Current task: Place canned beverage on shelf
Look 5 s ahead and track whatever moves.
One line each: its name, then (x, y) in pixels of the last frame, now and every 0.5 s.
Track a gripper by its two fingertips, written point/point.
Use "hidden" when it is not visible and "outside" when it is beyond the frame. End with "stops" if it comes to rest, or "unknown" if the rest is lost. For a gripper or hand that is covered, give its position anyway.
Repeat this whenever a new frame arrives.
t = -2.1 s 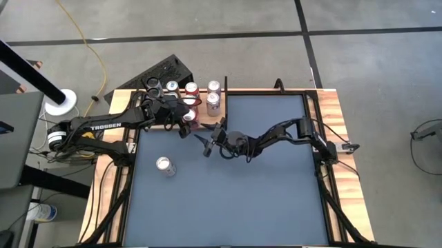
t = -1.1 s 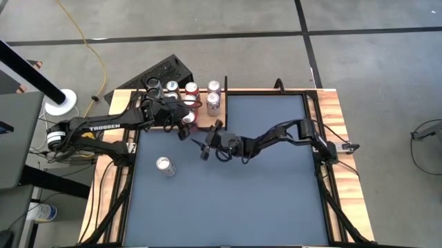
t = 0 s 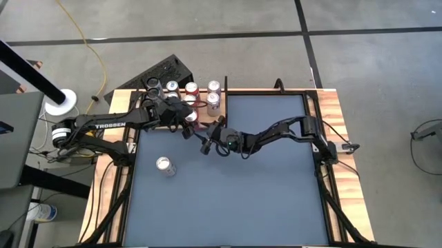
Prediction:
robot's left gripper: (192, 110)/(198, 121) (192, 111)/(197, 121) (192, 111)/(197, 122) (192, 111)/(197, 122) (192, 111)/(197, 122) (194, 112)/(199, 122) (195, 111)/(200, 122) (195, 112)/(200, 122) (194, 110)/(201, 123) (195, 108)/(201, 122) (185, 112)/(191, 128)
robot's right gripper: (196, 132)/(202, 122) (196, 127)/(202, 118) (193, 130)/(204, 117) (197, 124)/(208, 113) (196, 128)/(208, 117) (193, 129)/(204, 117) (192, 127)/(202, 115) (191, 125)/(201, 113) stops

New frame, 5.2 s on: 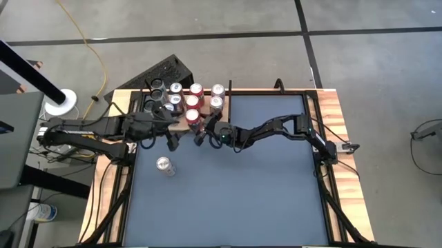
robot's left gripper: (183, 113)/(190, 129) (183, 115)/(190, 131) (189, 118)/(195, 134) (186, 117)/(192, 133) (178, 117)/(186, 133) (173, 117)/(181, 133) (172, 116)/(180, 132) (172, 117)/(179, 132) stops
robot's right gripper: (190, 123)/(198, 114) (190, 120)/(200, 110) (189, 123)/(199, 111) (190, 118)/(201, 106) (203, 124)/(211, 115) (205, 124)/(205, 124) (207, 127)/(207, 127) (205, 126)/(205, 126) (198, 124)/(198, 124) (202, 129)/(202, 129) (226, 99)/(226, 99)

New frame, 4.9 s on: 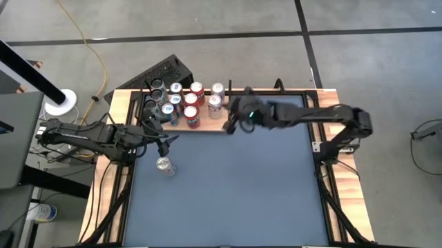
silver soda can: (166, 167) (166, 167) (166, 167) (166, 167) hidden hidden hidden hidden (191, 169) stops
robot's left gripper: (172, 119)/(179, 135) (175, 126)/(181, 141) (168, 147)/(171, 161) (163, 149)/(170, 162) (165, 157)/(173, 170) (165, 161)/(172, 174) (179, 158)/(179, 171) (197, 162)/(187, 173) (196, 166)/(185, 176) (197, 164)/(186, 176) (203, 158)/(193, 172)
robot's right gripper: (222, 106)/(222, 106) (232, 92)/(232, 92) (240, 109)/(240, 109) (239, 112)/(239, 112) (239, 113)/(239, 113) stops

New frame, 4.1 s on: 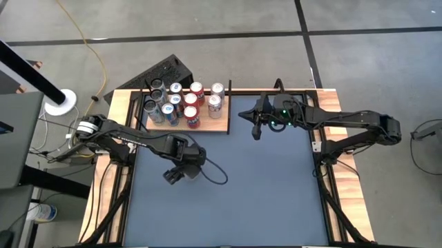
silver soda can: (191, 169) (191, 169) (191, 169) (191, 169) (191, 169) (191, 169) (191, 169) (192, 169) (195, 166) (209, 148) (214, 131)
robot's left gripper: (196, 165)/(185, 176) (197, 163)/(187, 176) (202, 155)/(194, 170) (187, 148)/(196, 161) (184, 150)/(197, 158) (183, 156)/(198, 162) (187, 161)/(200, 168) (186, 166)/(199, 173) (199, 161)/(205, 173) (212, 143)/(211, 156) (212, 120)/(209, 133)
robot's right gripper: (239, 115)/(239, 115) (239, 115)/(239, 115) (239, 116)/(239, 116) (240, 120)/(240, 120) (241, 131)/(241, 131) (242, 138)/(242, 138) (243, 138)/(243, 138) (243, 139)/(243, 139) (245, 140)/(245, 140) (249, 139)/(249, 139) (257, 140)/(257, 140)

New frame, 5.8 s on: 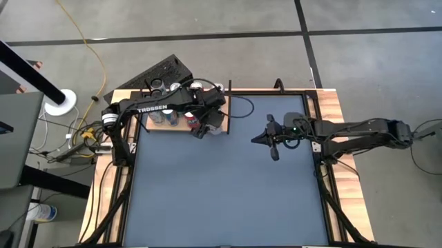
robot's left gripper: (217, 116)/(211, 128) (216, 115)/(208, 126) (216, 113)/(208, 123) (216, 112)/(208, 123) (217, 109)/(209, 122) (219, 111)/(211, 123) (206, 112)/(201, 123) (204, 117)/(204, 117) (206, 116)/(206, 116) (202, 114)/(202, 114) (193, 125)/(193, 125)
robot's right gripper: (251, 141)/(251, 141) (252, 135)/(252, 135) (251, 131)/(251, 131) (252, 132)/(252, 132) (252, 132)/(252, 132) (252, 132)/(252, 132) (252, 133)/(252, 133) (252, 133)/(252, 133) (252, 133)/(252, 133) (250, 133)/(250, 133) (236, 137)/(236, 137)

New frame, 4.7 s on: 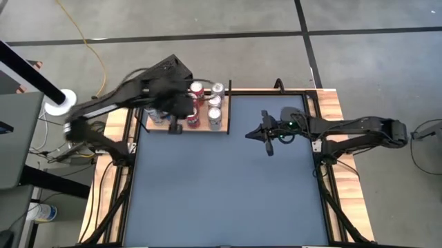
robot's left gripper: (195, 113)/(195, 113) (186, 135)/(186, 135) (179, 131)/(179, 131) (172, 99)/(172, 99) (169, 100)/(173, 107) (170, 100)/(176, 111) stops
robot's right gripper: (246, 136)/(246, 136) (230, 138)/(230, 138) (226, 141)/(226, 141) (228, 140)/(228, 140) (234, 147)/(234, 147) stops

